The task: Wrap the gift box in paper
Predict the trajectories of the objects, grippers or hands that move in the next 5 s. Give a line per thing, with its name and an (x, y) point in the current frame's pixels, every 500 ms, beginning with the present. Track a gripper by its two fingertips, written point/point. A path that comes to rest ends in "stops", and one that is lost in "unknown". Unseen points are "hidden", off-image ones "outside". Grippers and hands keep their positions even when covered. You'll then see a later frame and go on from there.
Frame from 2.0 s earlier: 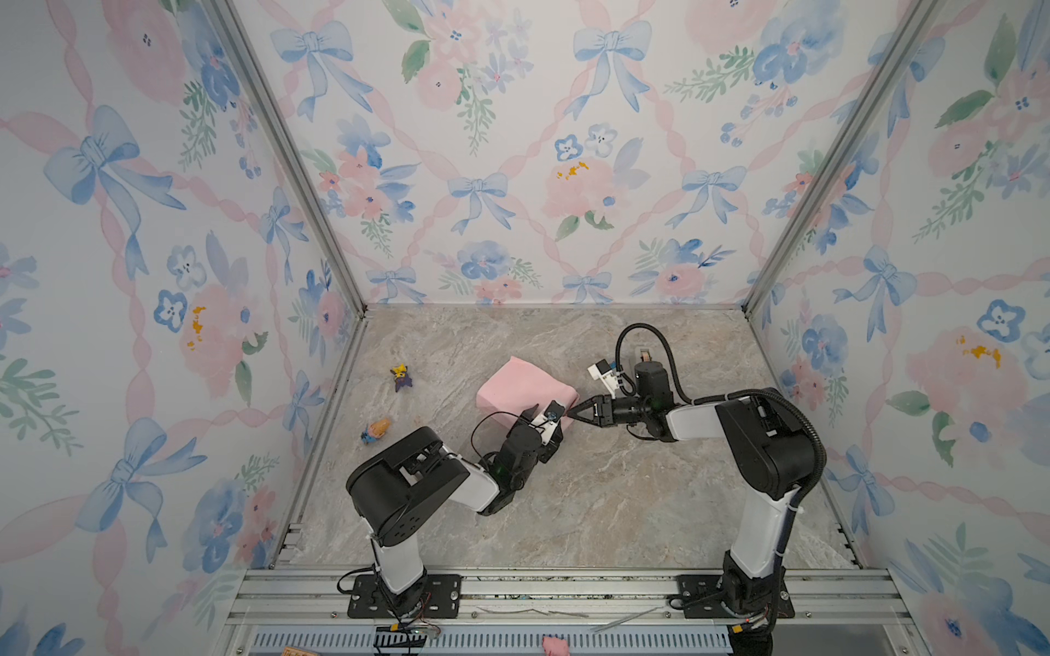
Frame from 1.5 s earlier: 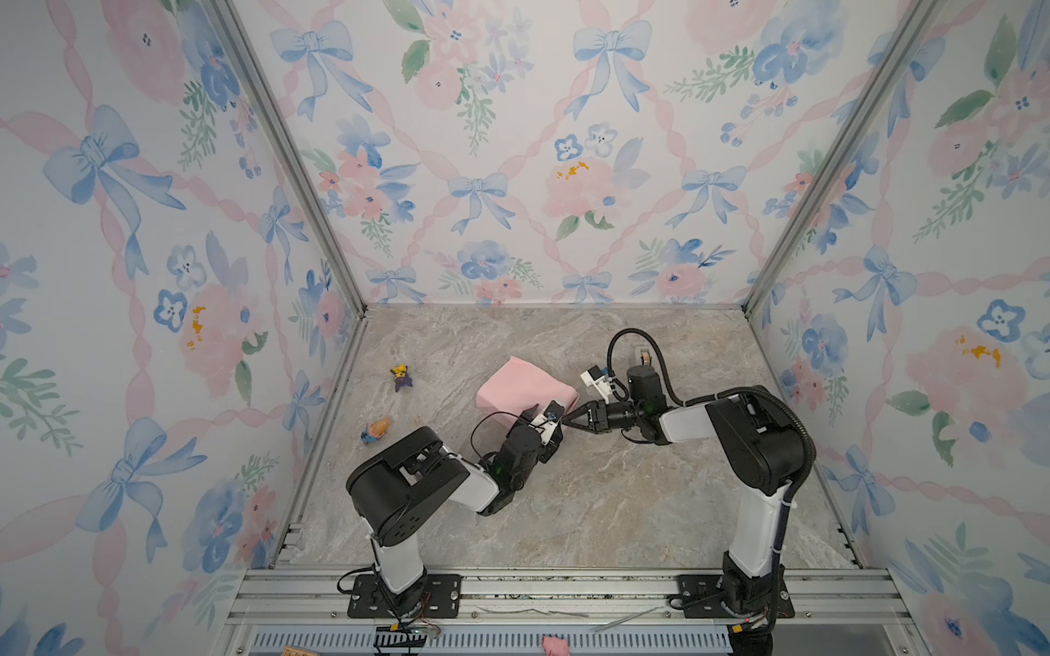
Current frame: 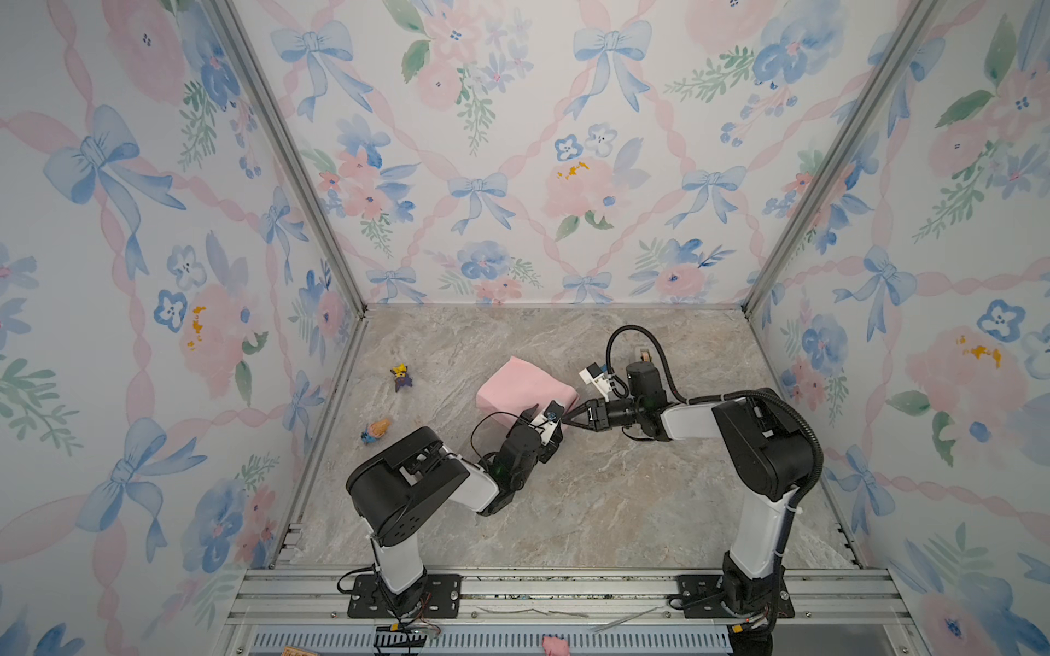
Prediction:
robot's right gripper: (562, 420)/(564, 421) (564, 432)/(567, 433) (568, 428)/(569, 428) (564, 419)/(564, 419) (563, 421)/(563, 421) (560, 417)/(560, 417) (566, 420)/(566, 420) (570, 418)/(570, 418) (584, 428)/(586, 429) (565, 423)/(565, 423) (560, 419)/(560, 420)

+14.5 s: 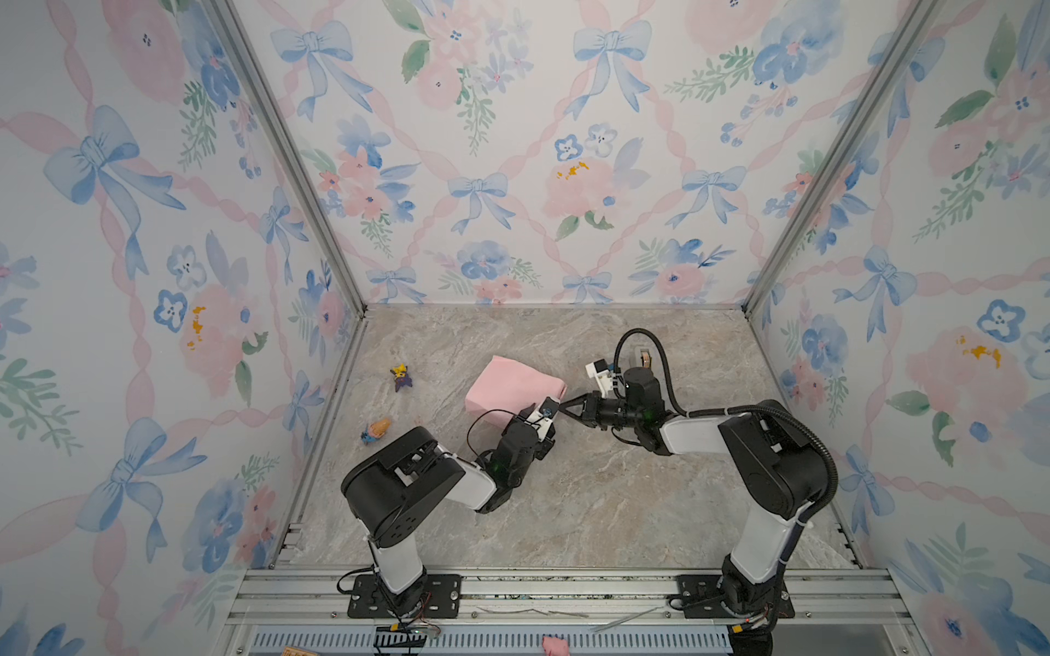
robot's left gripper: (535, 407)/(549, 417) (535, 407)/(549, 417) (535, 407)/(549, 417) (535, 407)/(549, 417) (535, 407)/(549, 417) (534, 408)/(552, 420) (526, 406)/(549, 423) (479, 405)/(509, 406) (471, 431)/(491, 419) (486, 423)/(504, 410) (483, 417)/(500, 406)
robot's right gripper: (559, 408)/(559, 408) (546, 396)/(546, 397) (548, 403)/(549, 404) (553, 408)/(553, 408) (552, 411)/(552, 411) (553, 411)/(553, 411) (565, 412)/(570, 414) (557, 384)/(572, 385) (539, 387)/(554, 388) (546, 414)/(560, 416) (563, 415)/(577, 416)

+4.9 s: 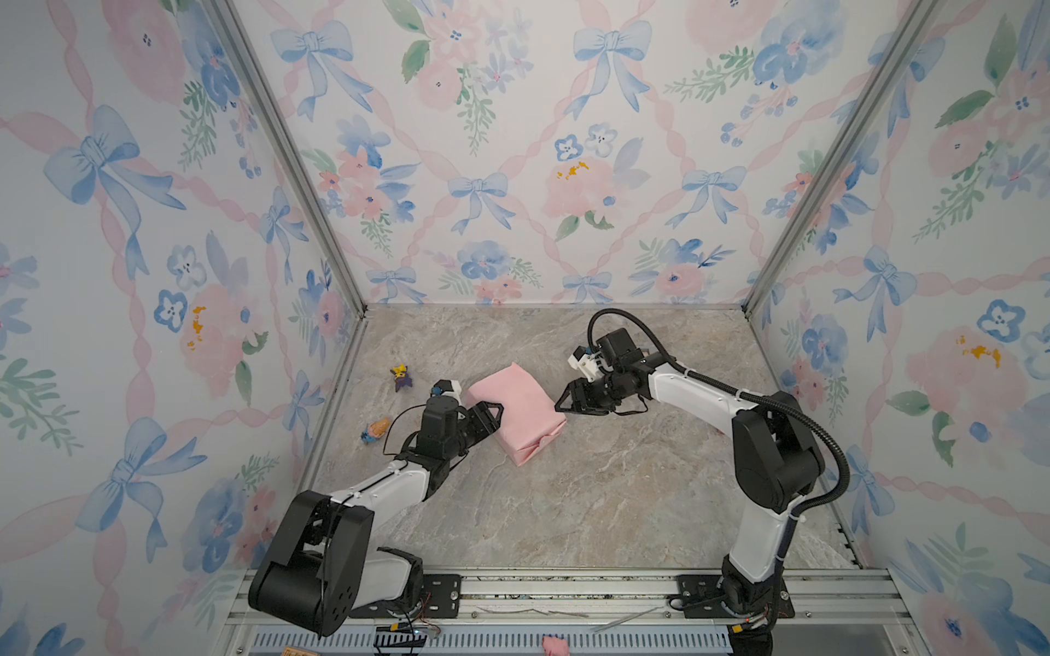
robot's left gripper: (484, 418)/(501, 407) (483, 391)/(498, 388) (508, 392)/(519, 392) (514, 401)/(524, 401) stops
robot's right gripper: (556, 409)/(571, 410) (561, 443)/(569, 443) (539, 450)/(541, 450) (536, 444)/(538, 444) (536, 439)/(536, 439) (538, 435)/(538, 435) (541, 431)/(541, 431) (537, 431)/(537, 431) (551, 436)/(553, 437) (539, 434)/(539, 434) (534, 434)/(534, 434)

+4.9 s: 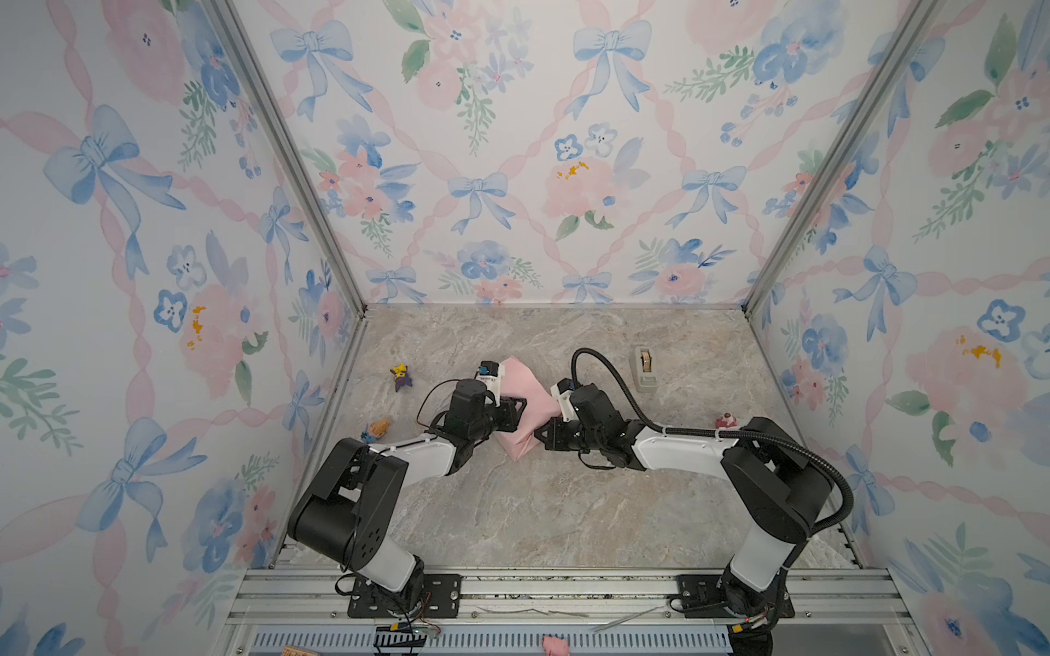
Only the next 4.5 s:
pink paper-wrapped gift box: (517, 405) (517, 405) (516, 404) (515, 405) (514, 406) (517, 409) (521, 410) (527, 408) (537, 407) (547, 406)
robot's left gripper: (517, 402)/(526, 403) (519, 403)/(529, 404) (520, 404)/(529, 405) (507, 396)/(525, 396) (466, 417)/(485, 408) (485, 419)/(501, 410) (490, 417)/(506, 409) (499, 413)/(513, 407) (514, 396)/(528, 396) (523, 408)/(538, 414)
robot's right gripper: (535, 434)/(535, 434) (535, 432)/(535, 432) (540, 426)/(540, 426) (554, 407)/(567, 408) (538, 385)/(555, 386) (541, 418)/(555, 421) (544, 391)/(559, 395) (542, 400)/(549, 402) (560, 390)/(565, 389) (574, 403)/(577, 401)

